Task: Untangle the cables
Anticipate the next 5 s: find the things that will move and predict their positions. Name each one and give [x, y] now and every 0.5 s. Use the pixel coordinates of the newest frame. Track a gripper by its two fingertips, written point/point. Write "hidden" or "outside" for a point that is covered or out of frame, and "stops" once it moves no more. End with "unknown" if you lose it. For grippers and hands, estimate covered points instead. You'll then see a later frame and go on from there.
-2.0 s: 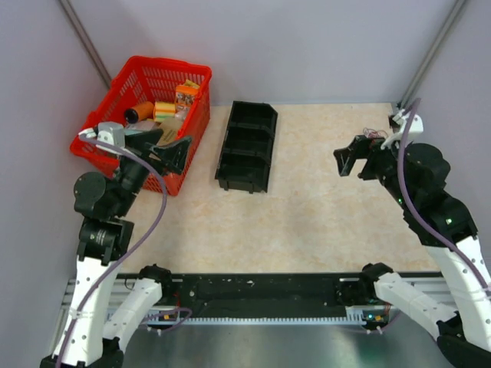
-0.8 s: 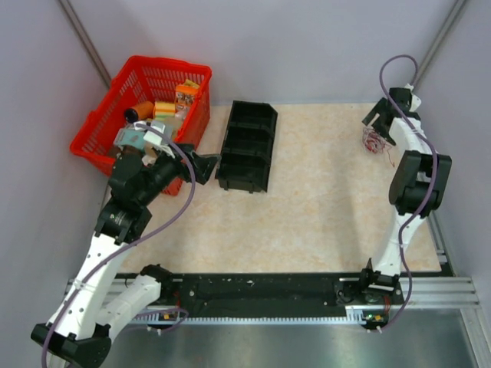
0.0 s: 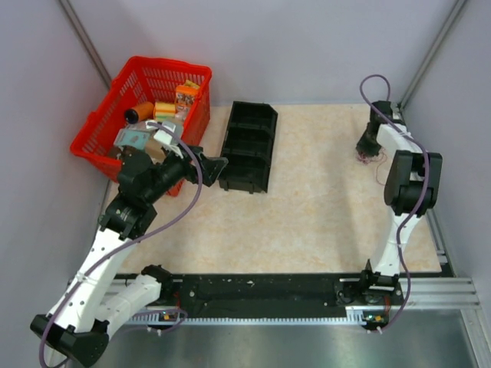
red cable: [371, 157] hidden [364, 168] [354, 175] [329, 188] [299, 202] [288, 206] [285, 206] [285, 207] [287, 211] [283, 212]
dark blue cable: [369, 155] hidden [367, 166] [358, 173] [331, 190] [297, 211] [285, 218] [282, 220] [282, 219] [278, 220] [275, 235]
white cable: [367, 155] hidden [366, 166] [357, 174] [330, 187] [297, 200] [286, 204] [283, 205] [284, 205] stops
red cable: [367, 155] hidden [366, 166] [357, 174] [330, 187] [296, 200] [286, 204] [283, 205] [284, 205] stops
robot's left gripper: [203, 148]/[226, 158] [216, 155]/[237, 166] [216, 156]/[237, 168] [218, 158]/[239, 171] [227, 163]/[248, 174] [208, 154]/[231, 161] [255, 190]/[273, 194] [262, 209]/[277, 212] [265, 212]/[281, 215] [270, 209]/[285, 212] [263, 208]/[282, 212]
robot's right gripper: [360, 154]/[363, 155] [315, 193]/[328, 198] [365, 138]/[386, 154] [356, 156]/[371, 166] [320, 182]/[322, 183] [279, 205]/[299, 201] [301, 195]/[314, 194] [290, 207]/[300, 205] [290, 204]/[291, 204] [289, 205]/[289, 205] [283, 204]/[283, 204]

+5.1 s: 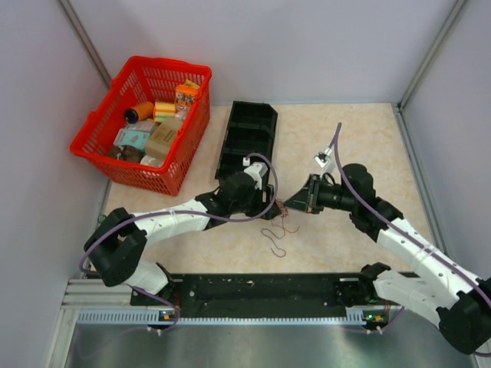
red cable: [282, 212] [271, 201] [262, 208] [254, 215] [247, 221] [246, 221] [256, 190] [274, 182] [282, 190] [288, 194] [295, 198]
dark blue cable: [274, 238] [263, 223] [258, 223] [252, 222] [248, 222] [247, 222] [249, 219] [247, 219] [246, 219] [250, 221] [254, 224]
white cable: [281, 209] [262, 205] [256, 210] [251, 216] [246, 221] [245, 221] [251, 207] [261, 195] [259, 201] [268, 207] [277, 213]
red cable: [281, 209] [263, 203] [256, 209] [250, 215] [244, 220] [243, 221] [247, 208] [259, 197] [260, 201] [267, 209] [274, 217]
robot's left gripper: [265, 208]/[280, 211] [252, 207]/[252, 207] [226, 219]/[226, 219] [227, 217]/[227, 217] [230, 216]/[230, 216] [228, 216]/[228, 216] [216, 219]/[216, 219] [208, 209]/[208, 209] [194, 215]/[199, 212] [225, 210]/[244, 214] [263, 200]/[282, 204]
robot's right gripper: [283, 204]/[283, 204] [291, 184]/[291, 184] [342, 141]/[342, 141] [297, 171]/[298, 170] [257, 213]/[262, 209] [254, 208]/[254, 208] [279, 164]/[279, 164] [344, 151]/[344, 151] [361, 155]/[361, 155] [325, 166]/[325, 166] [323, 154]/[323, 154]

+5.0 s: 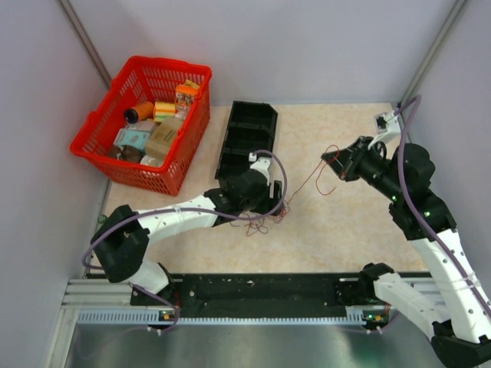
red cable: [295, 198] [298, 199] [299, 196] [332, 166] [374, 159] [402, 159] [345, 151] [330, 183] [302, 214] [294, 217] [293, 218]
dark blue cable: [254, 224] [262, 223] [277, 220] [282, 218] [272, 220] [269, 221] [268, 222] stops
white cable: [277, 213] [285, 215] [290, 209] [267, 210] [244, 220] [240, 221] [239, 227] stops
red cable: [273, 217] [280, 219] [285, 214] [266, 211] [242, 220] [237, 222] [238, 226] stops
robot's left gripper: [263, 201]/[282, 205] [274, 202]/[291, 205] [287, 200]/[287, 200] [242, 205]/[242, 205] [217, 218]/[217, 218] [218, 215]/[218, 215] [221, 213]/[233, 214] [221, 199]/[238, 203] [226, 207]/[244, 212] [227, 214]/[244, 218] [229, 215]/[245, 219]
robot's right gripper: [323, 154]/[323, 154] [323, 152]/[323, 152] [323, 151]/[323, 151] [397, 121]/[397, 121] outside [429, 93]/[429, 93] [393, 117]/[393, 117] [366, 134]/[366, 134] [318, 196]/[318, 196] [300, 206]/[302, 206] [289, 212]/[303, 209]

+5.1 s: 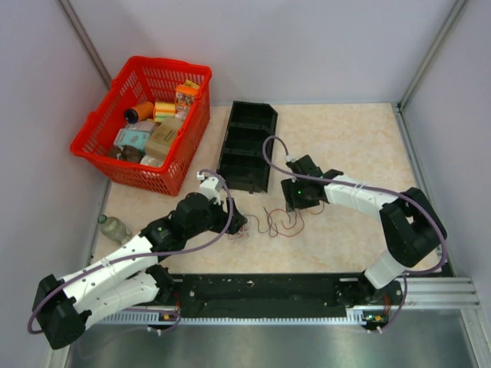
red cable: [294, 218] [293, 218] [292, 217] [292, 166] [275, 124] [253, 116] [249, 127] [246, 134] [243, 140] [245, 145] [247, 144]
robot's left gripper: [229, 216]/[246, 219] [229, 215]/[245, 219] [220, 213]/[239, 214] [215, 213]/[234, 211] [213, 220]/[231, 217] [219, 226]/[236, 223] [218, 224]/[235, 221] [217, 224]/[235, 221] [217, 223]/[235, 220] stops
robot's right gripper: [288, 209]/[301, 206] [286, 213]/[298, 209] [296, 209]/[296, 209] [305, 159]/[305, 159] [286, 66]/[286, 66] [265, 86]/[265, 86] [257, 90]/[257, 90] [244, 110]/[244, 110] [241, 129]/[241, 129] [250, 138]/[250, 138] [246, 141]/[260, 144]

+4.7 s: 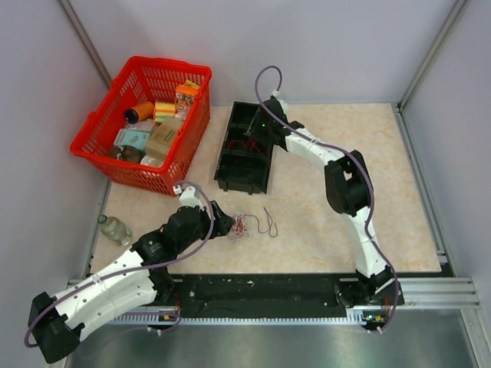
dark blue cable: [265, 223] [265, 223] [265, 223] [265, 223] [268, 218] [276, 185] [283, 152] [271, 122] [258, 111] [253, 116] [252, 117]
robot's left gripper: [216, 222]/[233, 219] [217, 219]/[238, 216] [227, 225]/[243, 223] [231, 226]/[238, 225] stops
robot's right gripper: [245, 134]/[252, 137] [257, 151]/[273, 153] [260, 209]/[274, 204] [262, 214]/[269, 212] [271, 212]/[271, 212] [307, 167]/[307, 167] [322, 124]/[322, 124] [287, 101]/[287, 101] [275, 86]/[275, 86] [261, 101]/[262, 101] [249, 111]/[266, 111]

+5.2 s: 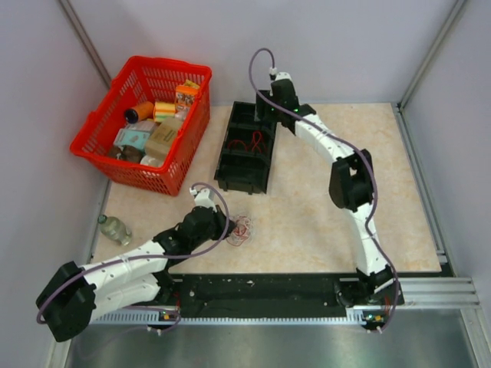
white cable: [241, 228] [254, 211] [258, 202] [254, 204] [252, 205] [254, 205] [258, 205] [293, 196] [356, 175] [304, 151] [277, 130]
red cable: [239, 232] [248, 218] [250, 211] [247, 211] [245, 212] [240, 214] [233, 218] [226, 223] [221, 224] [224, 226] [228, 226]
robot's left gripper: [235, 224]/[235, 224] [245, 214]/[245, 214] [249, 200]/[249, 200] [244, 200]/[244, 200] [242, 202]/[242, 202] [238, 205]/[238, 205] [226, 211]/[226, 211] [215, 217]/[215, 217] [211, 218]/[211, 218] [217, 220]/[217, 220] [222, 221]/[222, 221]
robot's right gripper: [256, 114]/[275, 114] [267, 132]/[282, 134] [272, 194]/[279, 188] [265, 208]/[270, 206] [261, 209]/[264, 208] [268, 205]/[268, 205] [340, 168]/[340, 168] [434, 139]/[434, 139] [464, 131]/[464, 131] [335, 105]/[335, 105] [284, 99]/[284, 99]

